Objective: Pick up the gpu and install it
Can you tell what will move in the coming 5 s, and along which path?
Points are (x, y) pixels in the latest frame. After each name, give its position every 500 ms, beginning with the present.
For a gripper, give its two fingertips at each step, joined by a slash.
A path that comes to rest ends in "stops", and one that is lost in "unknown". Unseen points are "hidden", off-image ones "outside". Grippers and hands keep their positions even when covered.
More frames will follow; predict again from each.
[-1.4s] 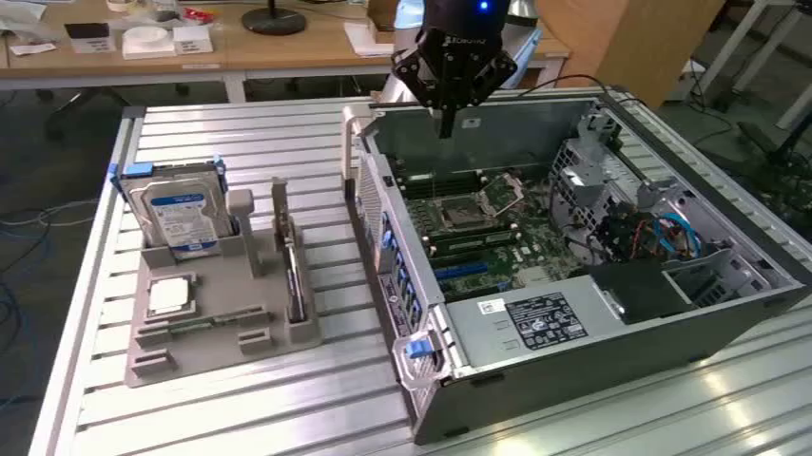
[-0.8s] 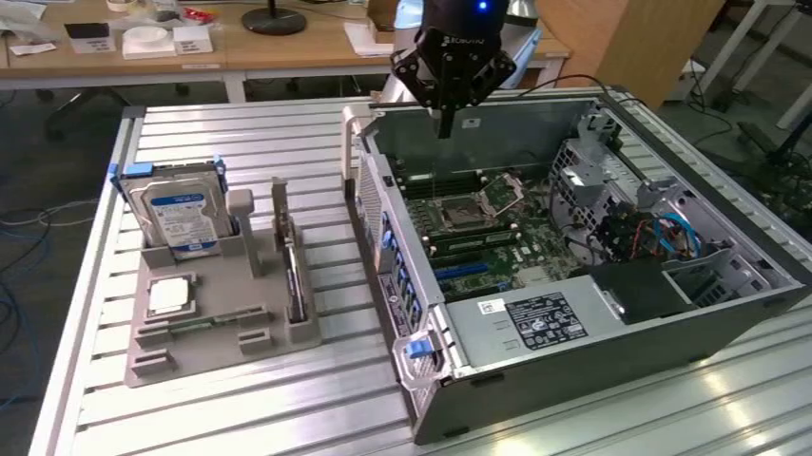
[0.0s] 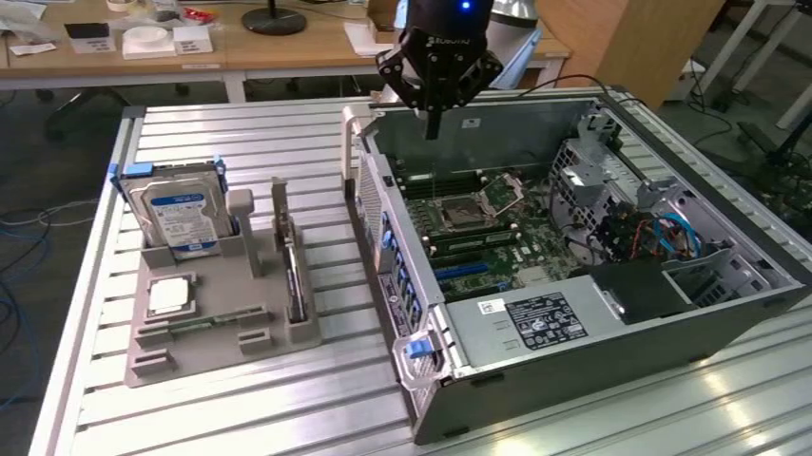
gripper: (426, 135)/(425, 135) (418, 136)/(417, 136) (411, 136)/(411, 136) (405, 137)/(404, 137) (401, 137)/(400, 137) (396, 138)/(396, 138) (392, 138)/(391, 138) (386, 138)/(386, 138) (376, 139)/(375, 139) (367, 140)/(366, 140) (358, 141)/(358, 142)

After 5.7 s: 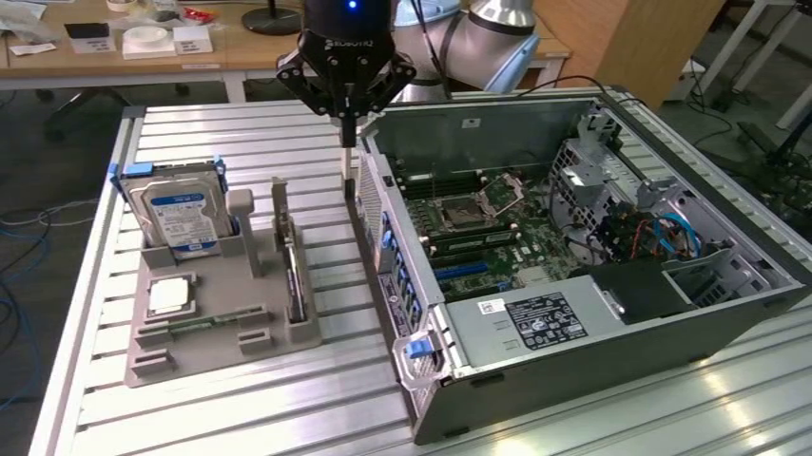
gripper: (347, 143)/(347, 143) (339, 144)/(338, 144) (331, 145)/(331, 145) (323, 146)/(323, 146) (314, 147)/(314, 147) (305, 148)/(305, 148) (297, 150)/(296, 150) (288, 152)/(288, 152) (280, 154)/(280, 154) (272, 155)/(272, 155) (264, 157)/(263, 157)

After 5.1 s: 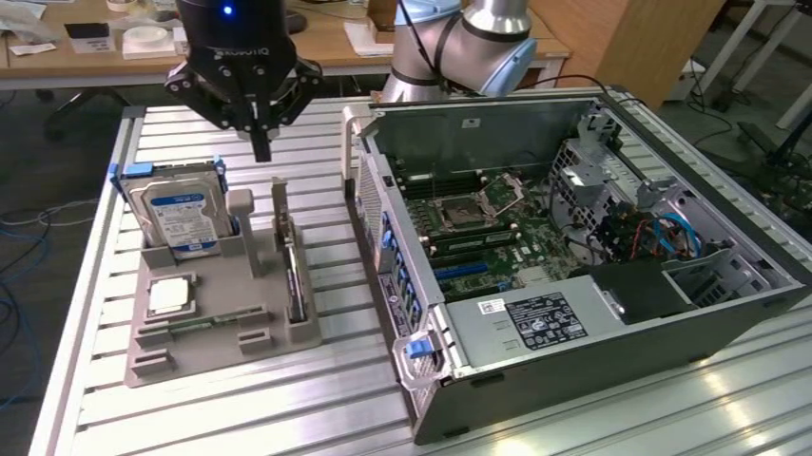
gripper: (263, 157)/(262, 157) (259, 158)/(259, 158) (259, 158)/(259, 158) (259, 158)/(259, 158) (259, 158)/(259, 158) (266, 157)/(252, 158) (273, 157)/(245, 159) (284, 154)/(232, 157) (289, 153)/(226, 160) (290, 160)/(227, 168) (291, 167)/(229, 175)

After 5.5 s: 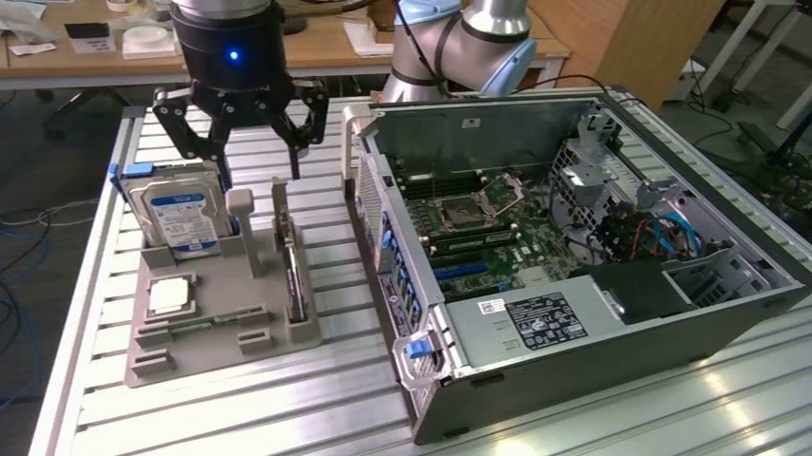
gripper: (292, 176)/(231, 184) (294, 183)/(234, 191) (297, 189)/(237, 198) (300, 195)/(242, 204) (303, 201)/(246, 210) (303, 208)/(247, 217) (304, 214)/(249, 223) (305, 220)/(250, 229) (305, 225)/(251, 234) (306, 230)/(253, 240) (307, 235)/(254, 245)

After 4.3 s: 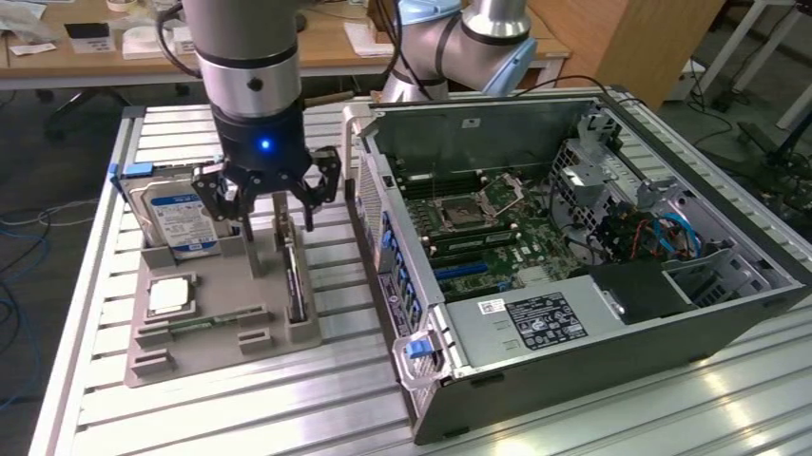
gripper: (306, 228)/(252, 238) (307, 233)/(254, 243) (307, 239)/(255, 248) (308, 244)/(256, 253) (309, 250)/(257, 258) (309, 255)/(258, 263) (309, 259)/(259, 267) (310, 266)/(261, 274) (311, 271)/(262, 279) stops

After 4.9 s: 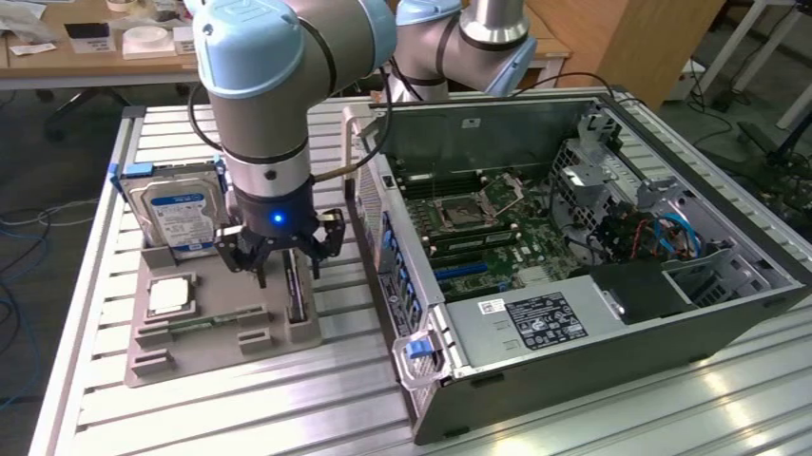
gripper: (313, 275)/(265, 283) (313, 275)/(265, 283) (310, 277)/(273, 283) (310, 277)/(274, 283) (308, 278)/(277, 283) (307, 278)/(277, 283) (304, 279)/(281, 283) stops

